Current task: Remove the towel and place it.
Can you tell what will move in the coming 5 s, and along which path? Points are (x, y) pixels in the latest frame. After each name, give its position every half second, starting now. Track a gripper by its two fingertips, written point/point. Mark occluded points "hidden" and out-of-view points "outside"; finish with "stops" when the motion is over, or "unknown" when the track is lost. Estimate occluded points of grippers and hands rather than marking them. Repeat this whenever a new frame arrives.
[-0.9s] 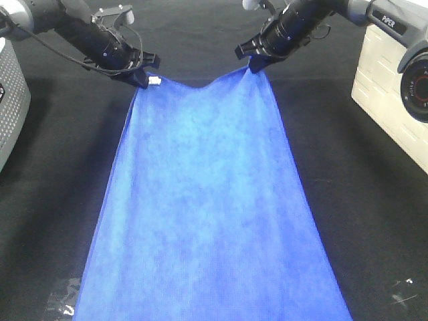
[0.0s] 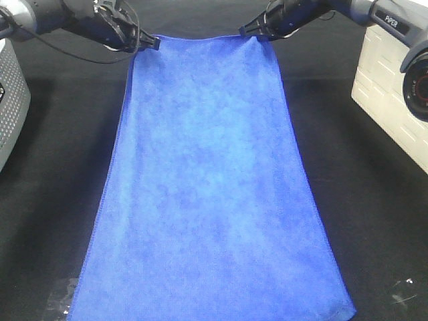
blue towel: (208, 195) (208, 201) (207, 206) (207, 211) stops
left gripper: (156, 49)/(159, 45) (159, 65)/(161, 61) (161, 77)/(163, 73) (157, 84)/(164, 79) (147, 83)/(161, 82) (101, 57)/(129, 65) (38, 25)/(85, 32) (20, 15)/(68, 16) outside outside outside
right gripper: (240, 31)/(243, 36) (239, 46)/(242, 51) (238, 59)/(241, 64) (239, 72)/(246, 75) (242, 73)/(265, 72) (258, 39)/(298, 38) (275, 8)/(320, 9) outside outside outside outside

